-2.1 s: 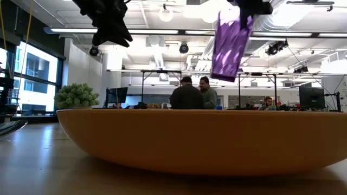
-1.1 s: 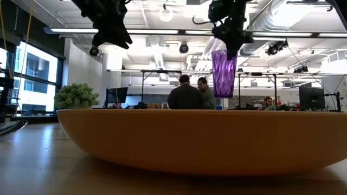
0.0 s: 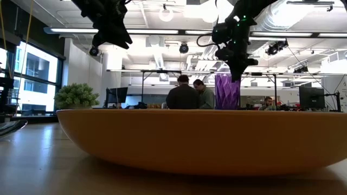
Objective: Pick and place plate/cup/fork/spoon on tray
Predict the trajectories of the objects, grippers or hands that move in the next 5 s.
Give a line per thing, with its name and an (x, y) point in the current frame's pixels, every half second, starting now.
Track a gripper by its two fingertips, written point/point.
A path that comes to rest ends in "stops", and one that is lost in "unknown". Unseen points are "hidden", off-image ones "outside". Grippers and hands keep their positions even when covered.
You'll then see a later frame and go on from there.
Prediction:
robot's left gripper: (129, 48)/(131, 44) (129, 48)/(131, 44) (129, 48)/(131, 44) (129, 48)/(131, 44) (129, 48)/(131, 44) (129, 48)/(131, 45) (127, 50)/(130, 45) (109, 59)/(113, 55) (93, 58)/(97, 54) (71, 52)/(78, 48) (18, 70)/(30, 67)
robot's right gripper: (234, 82)/(234, 82) (234, 84)/(234, 84) (234, 84)/(234, 84) (232, 84)/(233, 84) (232, 84)/(233, 84) (229, 75)/(232, 75) (228, 53)/(231, 54) (221, 35)/(225, 37) (220, 20)/(223, 23) (222, 15)/(224, 18) (222, 16)/(223, 18)

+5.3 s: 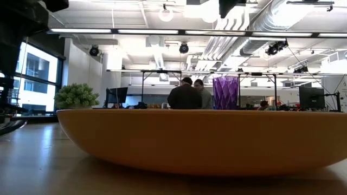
metal spoon with wooden handle: (10, 128) (10, 128) (10, 128) (12, 129) (23, 112) (40, 83) (73, 76) (116, 84) hidden hidden hidden
robot's left gripper: outside/(8, 76) outside outside outside outside (17, 87)/(24, 84) (108, 75)/(112, 73) (131, 84)/(134, 83) (141, 99)/(144, 98) (139, 116)/(141, 115) (139, 120)/(141, 119)
robot's right gripper: (222, 16)/(223, 18) (222, 16)/(223, 18) (222, 16)/(223, 18) (222, 16)/(223, 18) (222, 16)/(223, 18) (221, 16)/(222, 18) (221, 16)/(222, 18) (219, 15)/(221, 18) (218, 20)/(220, 22) stops

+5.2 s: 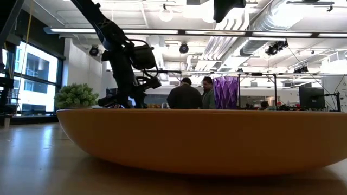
robot's left gripper: (138, 120)/(141, 119) (138, 120)/(140, 119) (137, 121)/(141, 119) (137, 121)/(141, 119) (137, 121)/(142, 119) (137, 124)/(142, 122) (139, 123)/(144, 121) (141, 114)/(146, 112) (156, 108)/(160, 105) (147, 115)/(152, 112) (147, 119)/(152, 117)

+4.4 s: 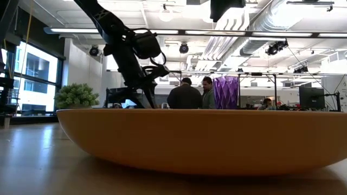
robot's left gripper: (150, 113)/(154, 111) (148, 119)/(152, 116) (146, 119)/(150, 117) (143, 120)/(148, 118) (142, 121)/(147, 119) (144, 120)/(149, 118) (148, 108)/(152, 106) (143, 52)/(145, 48) (128, 25)/(129, 21) stops
robot's right gripper: (213, 20)/(215, 22) (213, 19)/(215, 22) (212, 19)/(215, 22) (212, 19)/(215, 22) (212, 19)/(215, 22) (212, 19)/(215, 22) (213, 19)/(215, 21) (220, 10)/(224, 14) (244, 16)/(251, 24) (267, 52)/(277, 59) (238, 53)/(249, 59)

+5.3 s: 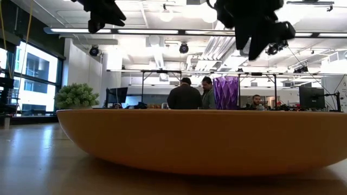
orange plate: (208, 141) (208, 141) (208, 141) (211, 140) (192, 120) (168, 94) (143, 68) (164, 72) (184, 76) (186, 89) (188, 102)
robot's right gripper: (242, 51)/(252, 60) (253, 85)/(263, 93) (256, 116)/(265, 122) (262, 130)/(265, 131) (259, 128)/(259, 128) (227, 107)/(227, 107) (207, 82)/(207, 82) (214, 68)/(214, 68) (231, 83)/(231, 83) (232, 97)/(232, 97) (231, 107)/(231, 107)

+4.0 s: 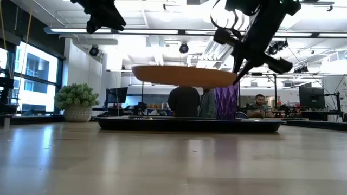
orange plate: (184, 76) (186, 89) (188, 102) (190, 115) (191, 117) (193, 118) stops
robot's right gripper: (231, 83)/(231, 83) (232, 97)/(232, 97) (231, 107)/(231, 107) (232, 115)/(232, 115) (232, 116)/(232, 116) (233, 117)/(235, 118) (236, 117)/(240, 119) (233, 105)/(237, 107) (213, 60)/(216, 63) (217, 26)/(219, 30) (222, 34)/(226, 37)

